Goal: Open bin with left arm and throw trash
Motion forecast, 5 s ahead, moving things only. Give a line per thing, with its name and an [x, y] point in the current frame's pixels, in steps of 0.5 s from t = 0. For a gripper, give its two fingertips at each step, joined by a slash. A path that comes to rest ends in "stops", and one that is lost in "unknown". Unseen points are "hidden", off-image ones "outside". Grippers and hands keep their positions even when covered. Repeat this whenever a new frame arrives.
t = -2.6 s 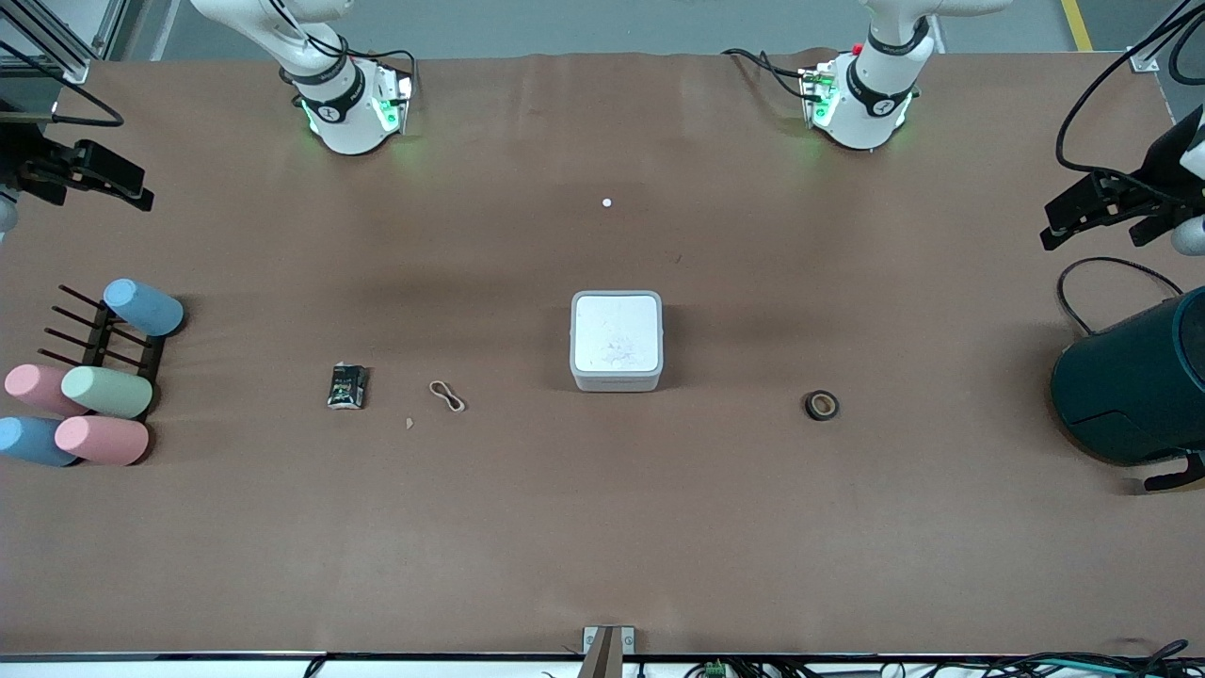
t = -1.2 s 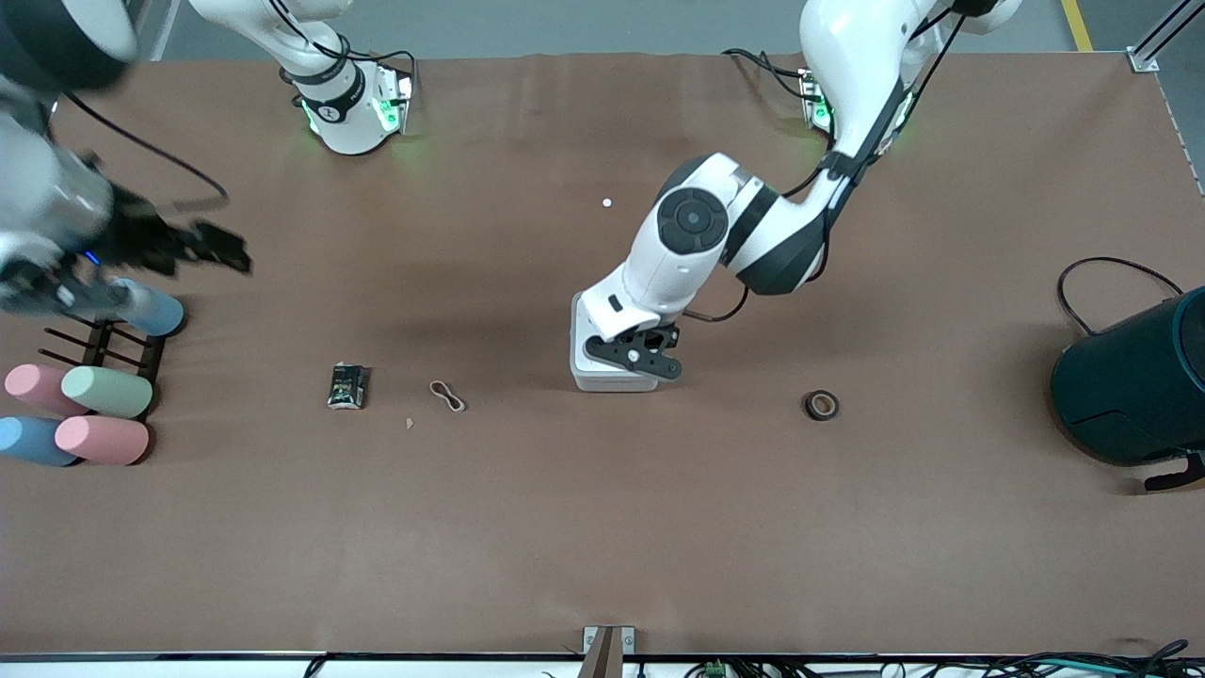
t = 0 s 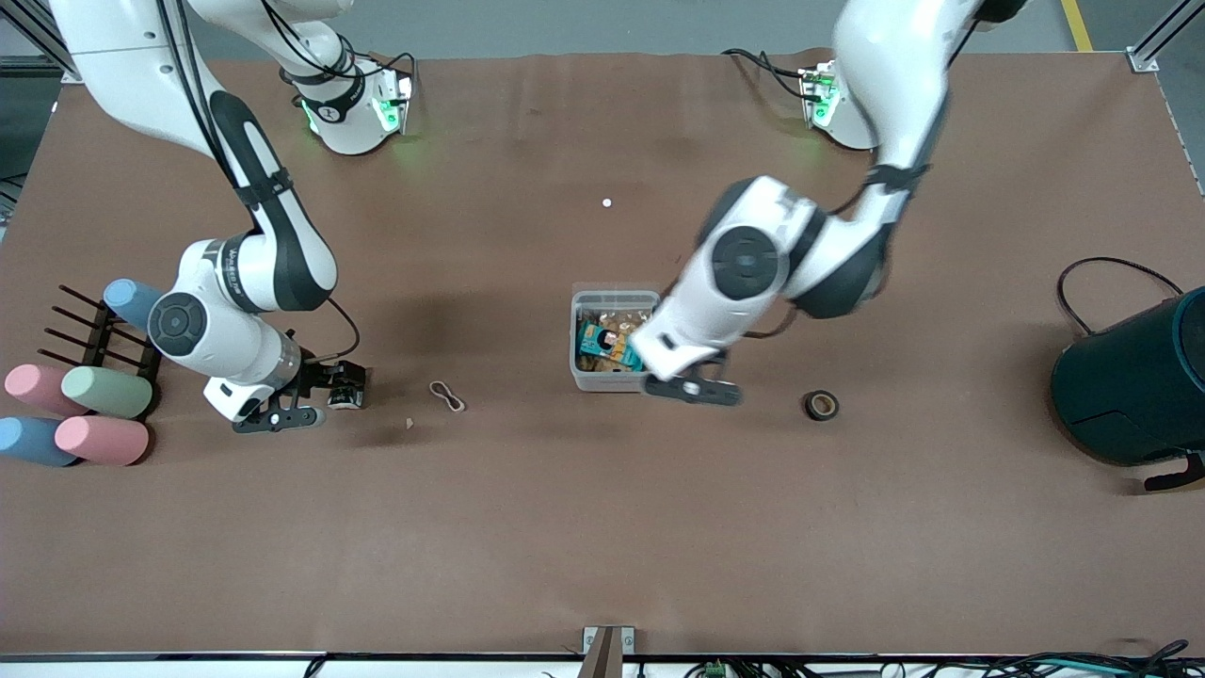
small black packet: [346, 386] [346, 386] [346, 386] [362, 398] [438, 380] [554, 342] [595, 338] stops
robot's left gripper: [669, 362]/[670, 362] [794, 412]/[815, 417] [783, 412]/[832, 424] [792, 403]/[840, 414] [800, 398]/[842, 408] [810, 406]/[837, 413] [793, 407]/[817, 412] [718, 385]/[742, 387] [665, 362]/[689, 363] [636, 341]/[659, 340] [632, 344]/[672, 343]
robot's right gripper: [309, 393]/[358, 386] [315, 390]/[362, 384] [328, 386]/[364, 382] [344, 397]/[359, 396] [428, 385]/[445, 389] [554, 339]/[572, 341] [581, 339]/[597, 339] [579, 331]/[616, 332] [554, 349]/[607, 353] [429, 373]/[480, 379] [405, 395]/[453, 399]

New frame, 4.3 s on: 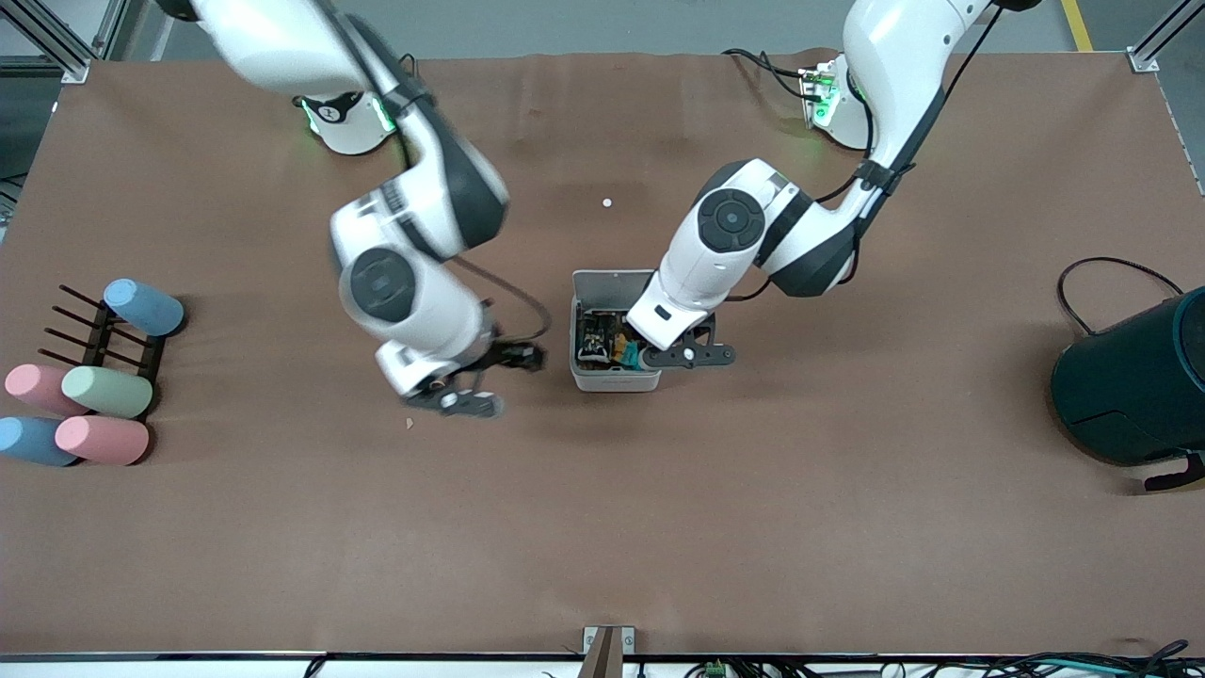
twisted pale rubber band: [448, 395] [448, 395] [448, 395] [448, 395] [448, 395] [452, 397] [499, 372] [557, 337] hidden hidden hidden
robot's left gripper: [640, 344]/[664, 344] [633, 341]/[661, 340] [655, 363]/[709, 359] [787, 366]/[853, 359] [985, 296]/[1066, 298] [1035, 236]/[1120, 236] [1053, 247]/[1140, 245] [1054, 252]/[1141, 250] [1055, 252]/[1142, 250] [1055, 252]/[1142, 250] [1067, 253]/[1151, 249]
robot's right gripper: [482, 359]/[534, 366] [392, 391]/[441, 396] [420, 396]/[468, 395] [421, 399]/[466, 394] [437, 396]/[467, 392] [454, 398]/[457, 398] [507, 372]/[511, 373] [578, 326]/[581, 327] [588, 329]/[593, 330] [587, 328]/[602, 330] [578, 326]/[617, 330]

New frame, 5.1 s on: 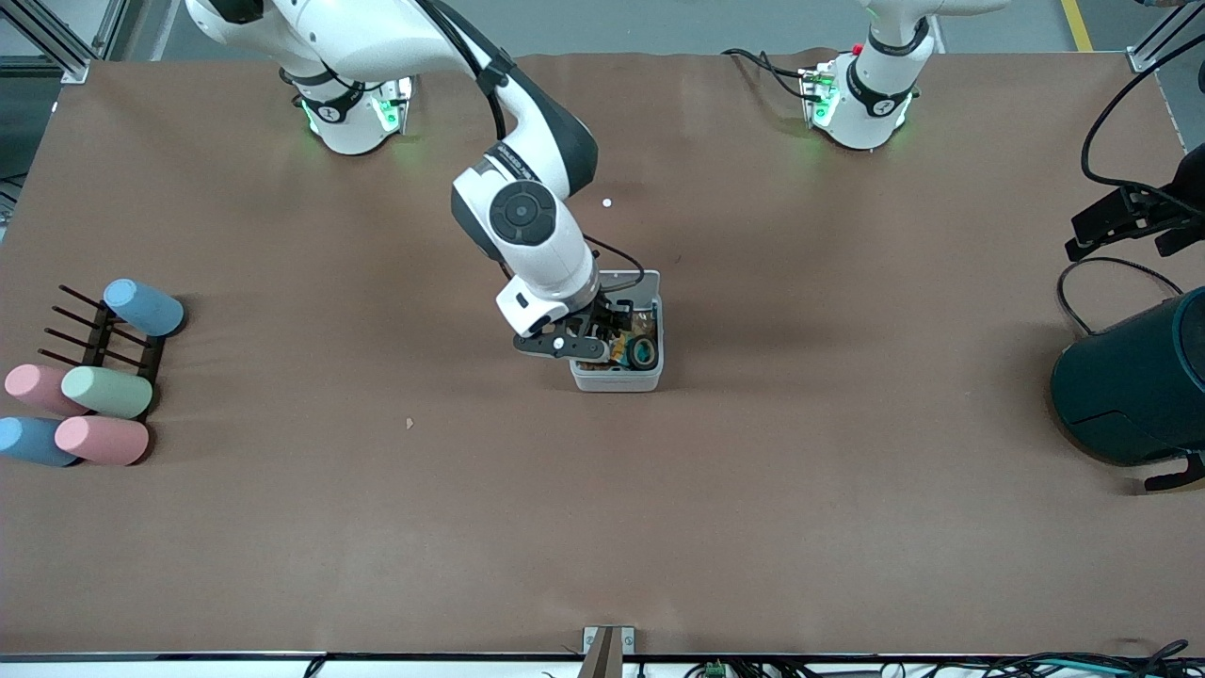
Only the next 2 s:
robot's right gripper: [578, 328]/[617, 332] [427, 309]/[474, 320] [200, 248]/[263, 259] [116, 241]/[190, 251] [102, 236]/[177, 247]

